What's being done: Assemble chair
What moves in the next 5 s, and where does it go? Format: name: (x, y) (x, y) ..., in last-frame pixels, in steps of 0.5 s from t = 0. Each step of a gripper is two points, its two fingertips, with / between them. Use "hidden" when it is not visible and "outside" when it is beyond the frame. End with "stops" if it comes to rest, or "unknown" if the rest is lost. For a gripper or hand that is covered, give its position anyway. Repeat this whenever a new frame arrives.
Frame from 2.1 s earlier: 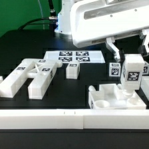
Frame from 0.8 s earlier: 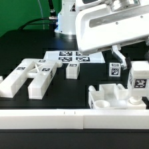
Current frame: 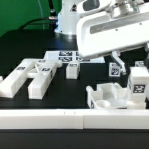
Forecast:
gripper: (130, 73)/(145, 70) (130, 74)/(148, 70) (122, 77)/outside (125, 62)/outside (131, 58)/outside (122, 53)/outside (112, 52)/(144, 43) (114, 53)/(145, 44) (111, 54)/(141, 49) (112, 55)/(141, 50) (124, 66)/outside

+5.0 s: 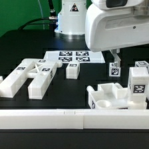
white chair leg with tags: (138, 87) (138, 87) (138, 87) (138, 87) (138, 87) (138, 87) (137, 87) (142, 87) (147, 87) (148, 88) (148, 88)
white chair seat: (116, 99) (116, 99) (116, 99) (116, 99) (116, 99) (116, 99) (114, 99) (120, 99) (127, 99) (131, 100) (131, 100)
gripper: (124, 66)/outside (125, 66)/outside (127, 68)/outside (124, 71)/outside (117, 77)/outside (119, 80)/outside (129, 79)/(143, 77) (133, 78)/outside (144, 78)/outside (147, 78)/outside outside

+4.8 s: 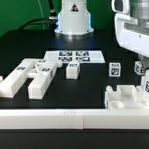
gripper: outside outside (143, 75)/outside (140, 78)/outside (140, 82)/outside (144, 81)/outside (148, 80)/outside (148, 78)/outside (148, 77)/outside (145, 75)/outside (140, 73)/outside

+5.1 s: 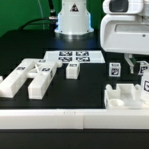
gripper: (139, 74)/outside (142, 79)/outside (147, 84)/outside (147, 86)/outside outside (148, 83)/outside (146, 82)/outside (145, 81)/outside (145, 81)/outside (136, 81)/outside (136, 84)/outside

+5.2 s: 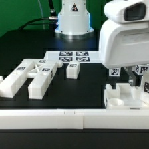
gripper: (138, 85)/outside (142, 89)/outside (148, 87)/outside (146, 86)/outside (145, 85)/outside (145, 84)/outside (142, 83)/outside (135, 83)/outside (137, 86)/outside (143, 87)/outside (145, 88)/outside

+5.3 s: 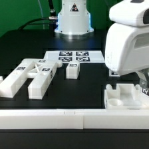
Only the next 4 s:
gripper: (148, 86)/outside (147, 86)/outside (145, 85)/outside (145, 84)/outside (136, 83)/outside (135, 86)/outside (141, 89)/outside (143, 92)/outside (148, 89)/outside

